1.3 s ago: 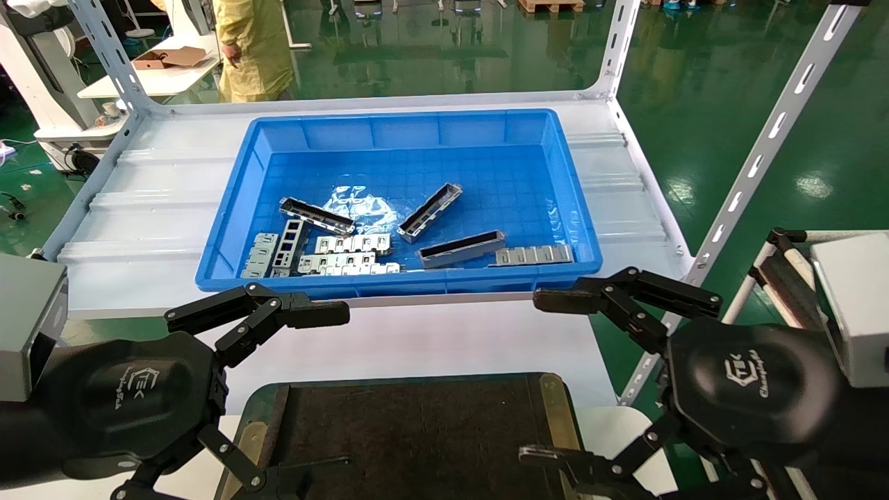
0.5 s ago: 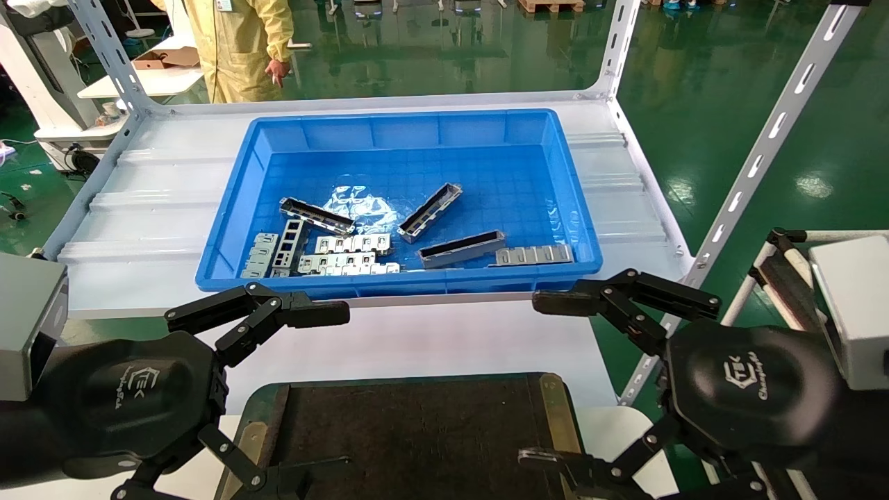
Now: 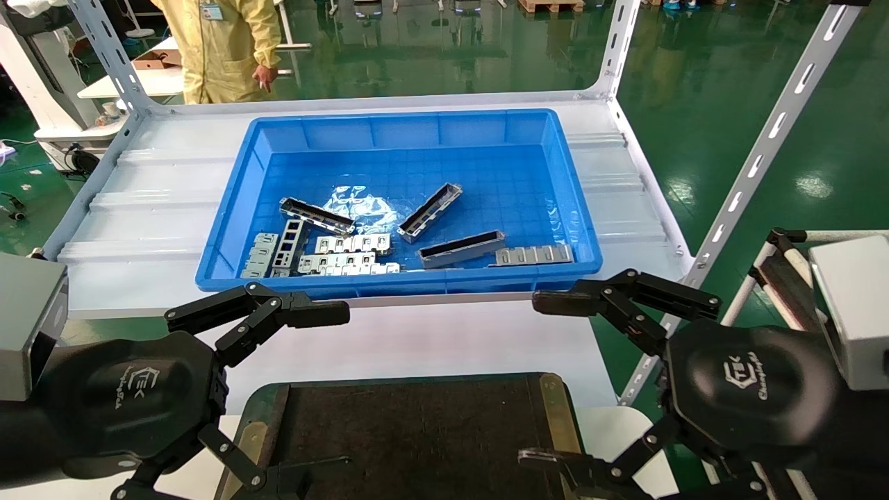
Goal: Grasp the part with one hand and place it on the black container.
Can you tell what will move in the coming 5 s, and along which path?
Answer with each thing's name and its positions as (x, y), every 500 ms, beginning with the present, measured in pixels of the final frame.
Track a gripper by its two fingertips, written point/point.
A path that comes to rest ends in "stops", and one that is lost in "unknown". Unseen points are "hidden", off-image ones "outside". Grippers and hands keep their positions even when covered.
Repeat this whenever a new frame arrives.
silver metal cage part: (429, 211) (429, 211) (429, 211) (429, 211) (429, 211) (429, 211) (429, 211) (429, 211) (429, 211) (431, 210) (438, 182)
robot's left gripper: (330, 455)/(330, 330) (330, 455)/(330, 330) (340, 429)/(334, 313) (386, 348)/(365, 264) (429, 266)/(398, 209) (453, 220)/(418, 179) (453, 216)/(417, 181) (444, 224)/(408, 191) (441, 226)/(409, 199) (433, 223)/(413, 207) (434, 192)/(425, 184)
robot's right gripper: (533, 460)/(533, 301) (533, 459)/(533, 300) (533, 458)/(533, 300) (533, 458)/(533, 300) (533, 458)/(533, 300) (533, 458)/(533, 300) (533, 458)/(533, 300) (533, 458)/(533, 300) (525, 445)/(526, 308) (509, 411)/(511, 331) (503, 380)/(504, 356)

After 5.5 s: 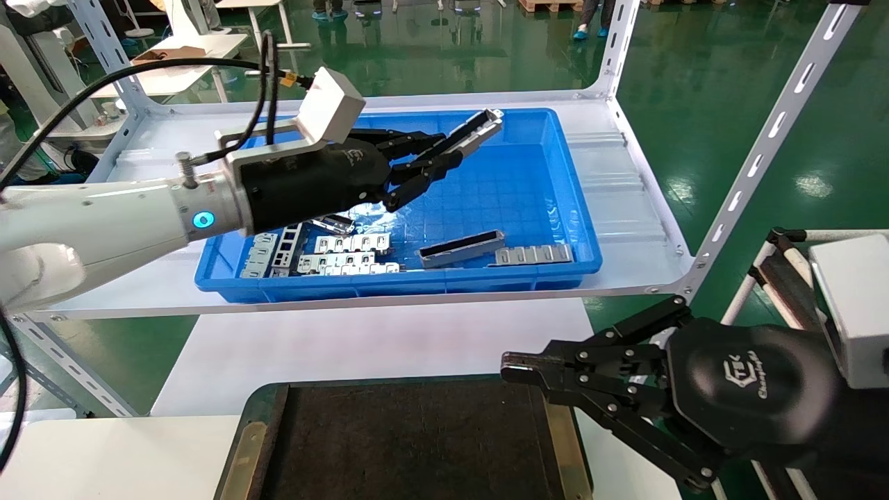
silver metal cage part: (461, 142) (477, 279) (491, 407) (501, 494) (489, 472) (474, 446) (460, 430) stops
robot's left gripper: (451, 166)/(442, 154) (474, 273)/(466, 257) (484, 437)/(478, 417) outside/(483, 497) (486, 493)/(475, 482) (472, 455)/(460, 450) (462, 442)/(451, 441) stops

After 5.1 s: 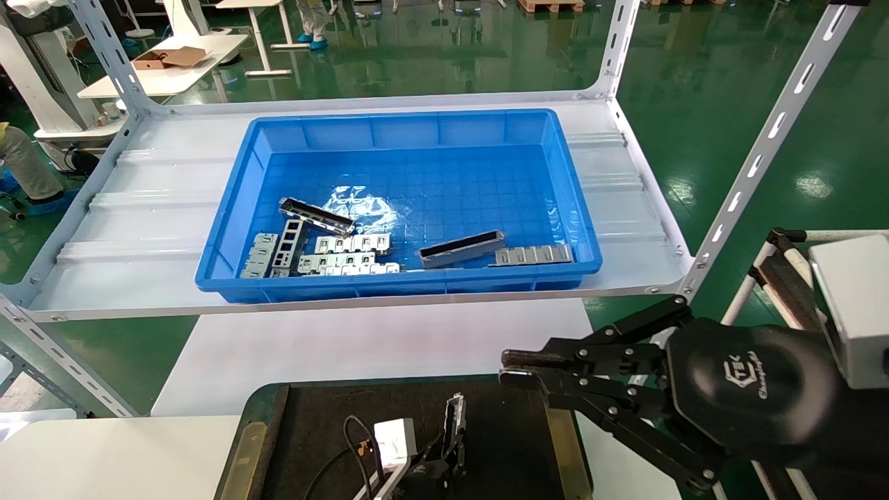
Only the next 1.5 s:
robot's left gripper: (457, 441)/(445, 442) (455, 439)/(439, 440) (466, 431)/(434, 426) (447, 448)/(406, 423)
robot's right gripper: (502, 373)/(503, 364) (503, 388)/(505, 350) (514, 424)/(516, 321) (529, 452)/(529, 304)

